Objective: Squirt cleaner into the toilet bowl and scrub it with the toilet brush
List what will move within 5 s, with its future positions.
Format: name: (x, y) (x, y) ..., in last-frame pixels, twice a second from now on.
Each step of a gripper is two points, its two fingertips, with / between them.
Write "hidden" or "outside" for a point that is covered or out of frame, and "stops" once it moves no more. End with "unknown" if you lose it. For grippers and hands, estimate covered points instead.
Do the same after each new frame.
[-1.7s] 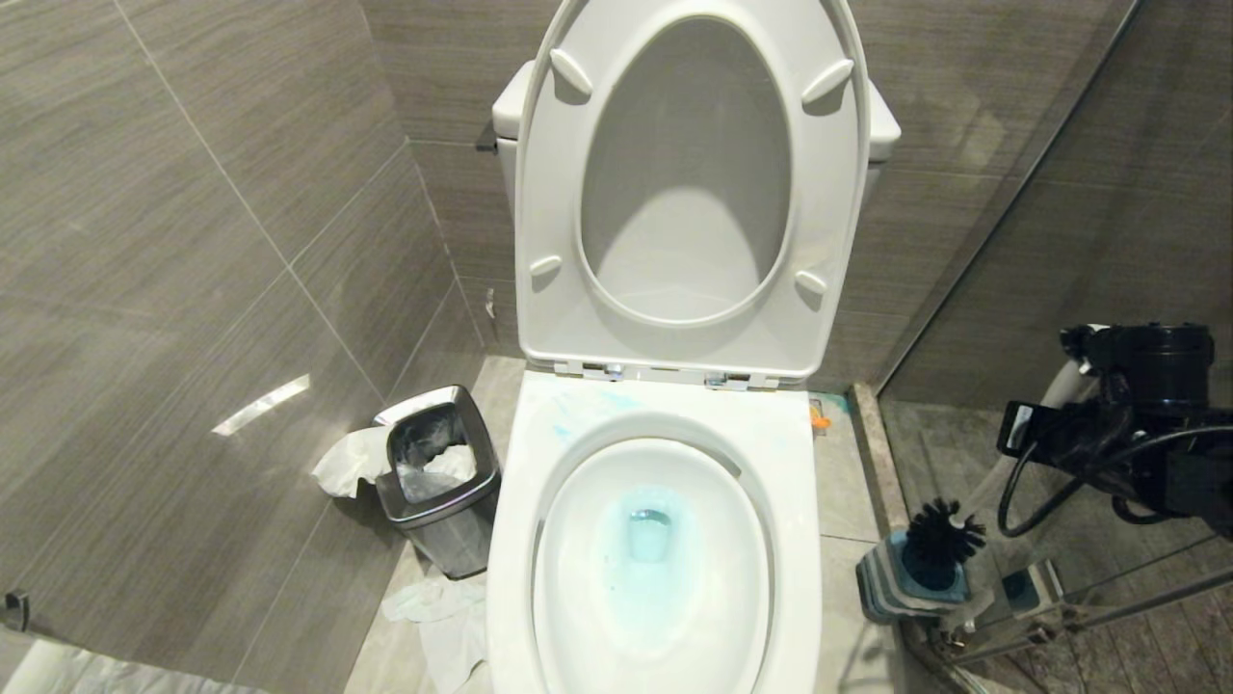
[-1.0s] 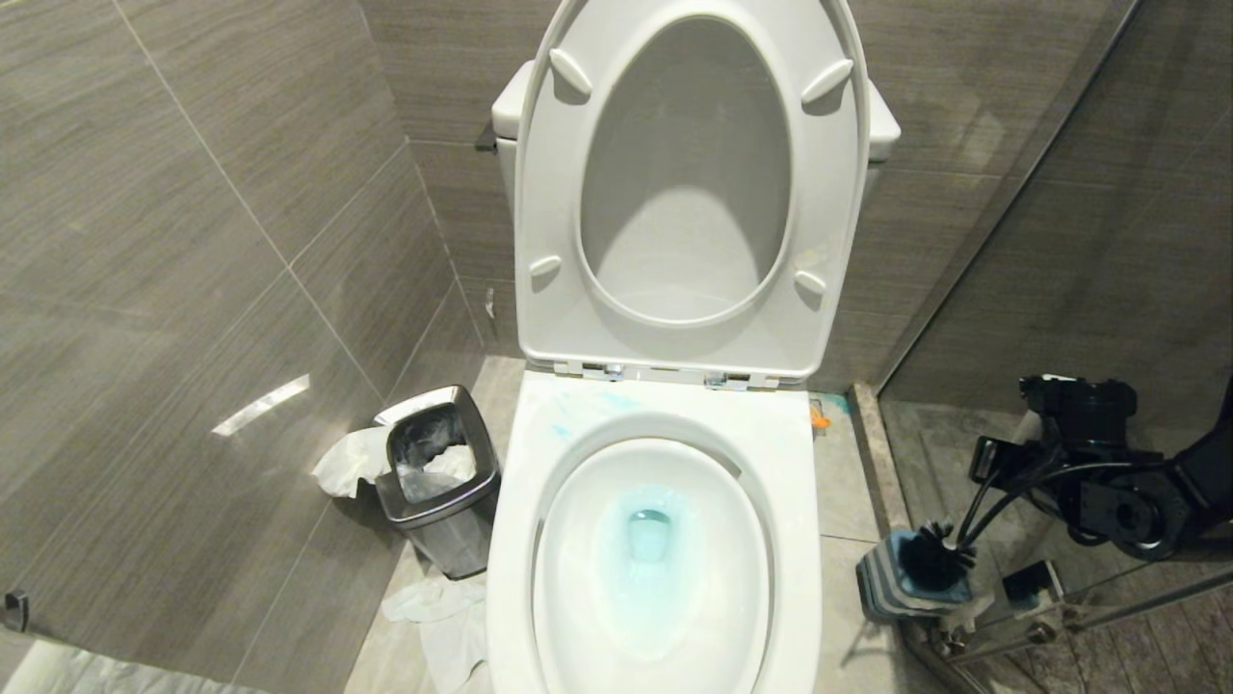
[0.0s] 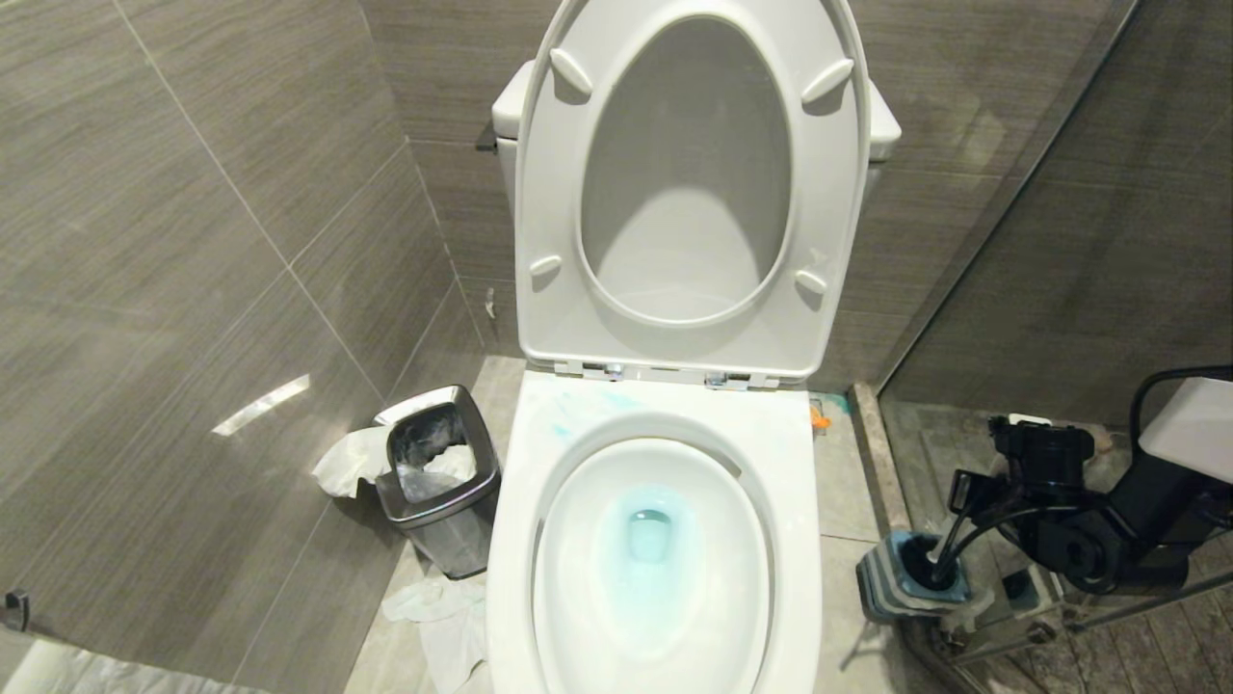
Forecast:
robot's right gripper: (982, 488)/(994, 491) (969, 489)/(1013, 499) (968, 500)/(1043, 513) (999, 521)/(1098, 536) (1017, 472)/(1130, 468) (1048, 412)/(1173, 408) (1079, 396)/(1211, 387) (1144, 385)/(1203, 381) outside outside outside

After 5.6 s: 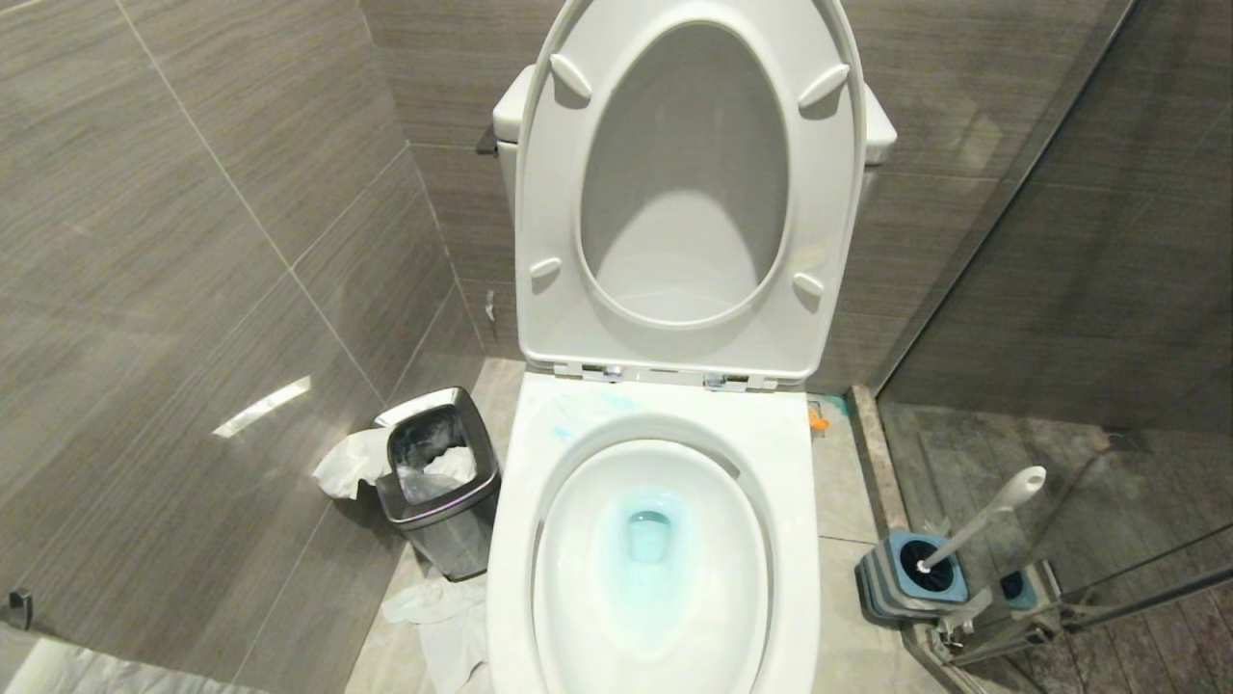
robot's left gripper: outside outside outside outside outside outside (35, 515)/(38, 517) (257, 347)/(259, 348) (292, 151)/(295, 151) (369, 91)/(372, 91) (382, 104)/(384, 104)

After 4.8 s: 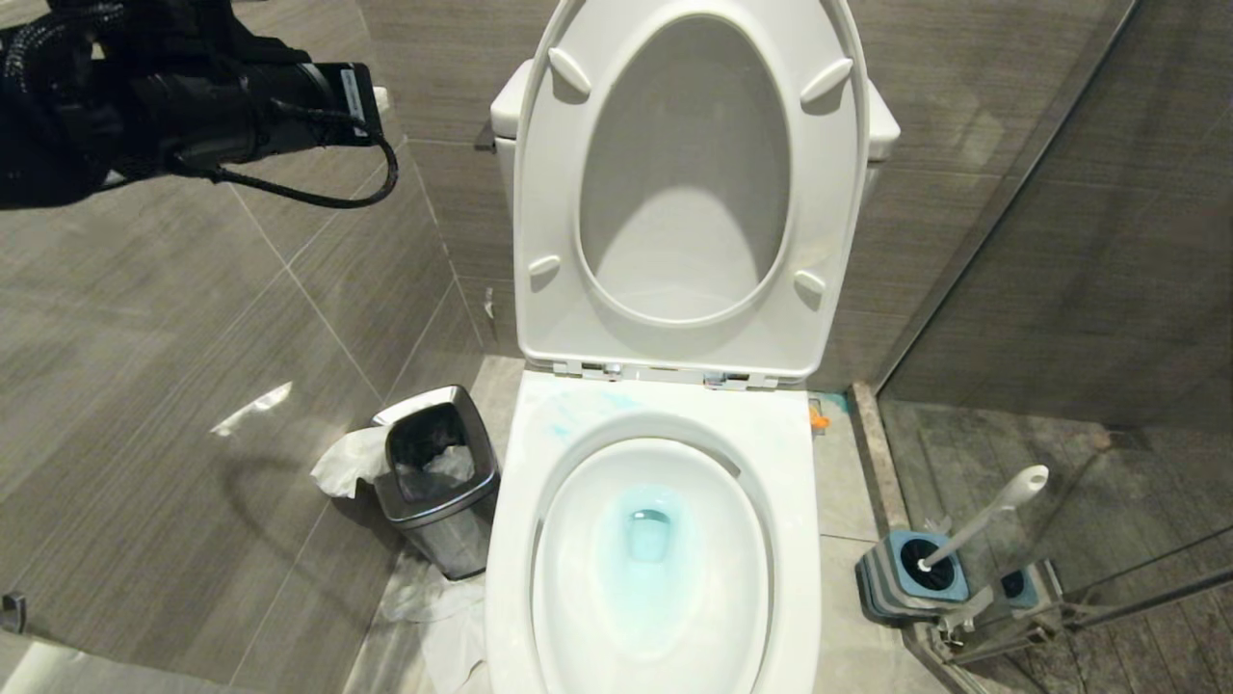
toilet brush with white handle: (983, 520) (989, 515) (1001, 506) (1031, 493) (1057, 483) stops
white toilet seat and lid: (686, 187) (689, 177) (697, 163) (711, 146) (722, 134) stops
robot's left gripper: (381, 96)/(383, 96) (377, 98)/(380, 98) (359, 44)/(361, 43) outside outside outside outside outside outside outside (465, 33)/(467, 32)

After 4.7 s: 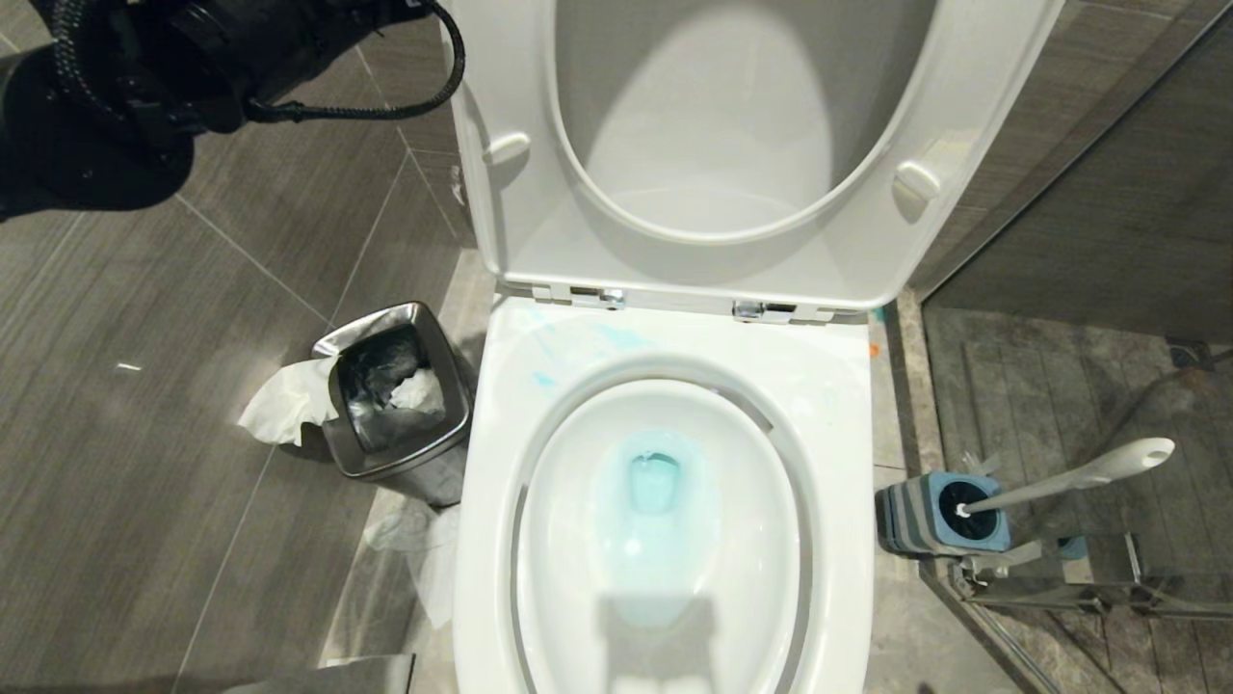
robot's left gripper: (454, 3)/(456, 3) (465, 40)/(468, 39) (462, 40)/(464, 40) (456, 34)/(459, 34) outside outside outside outside outside (215, 91)/(218, 92) (27, 133)/(29, 135)

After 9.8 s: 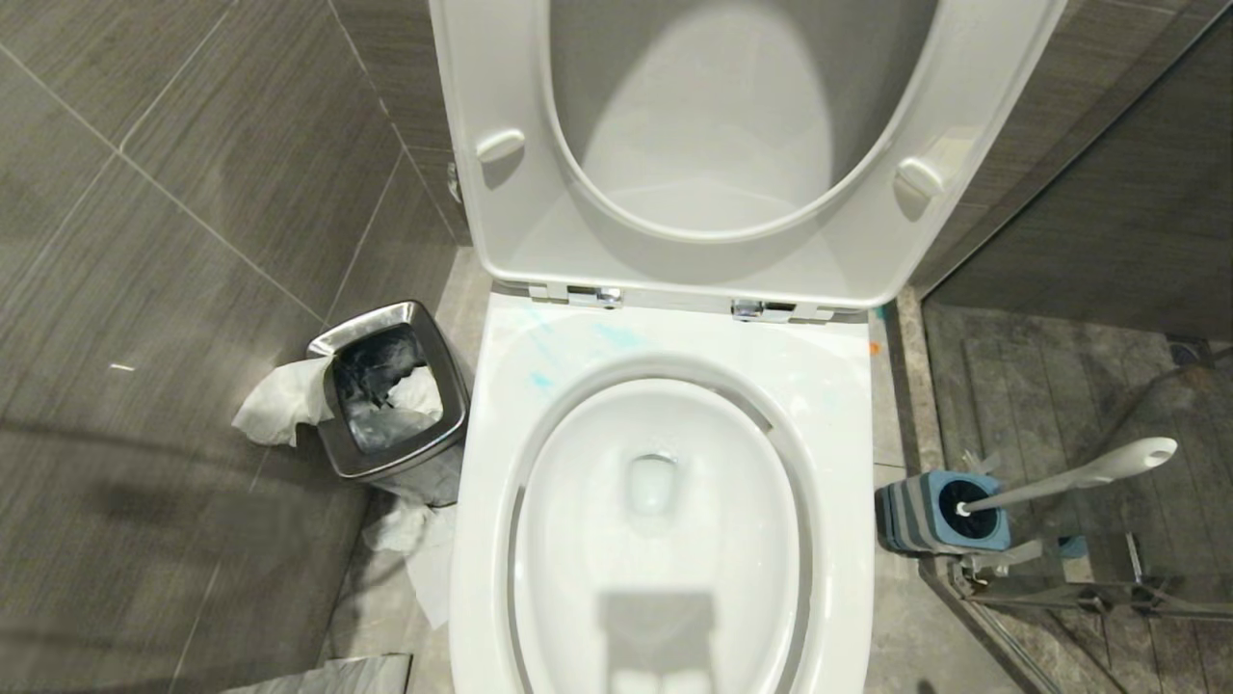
white toilet seat and lid: (726, 131) (726, 131) (726, 131) (726, 131) (726, 131) (726, 131) (726, 131) (728, 131) (729, 130) (736, 126) (760, 125)

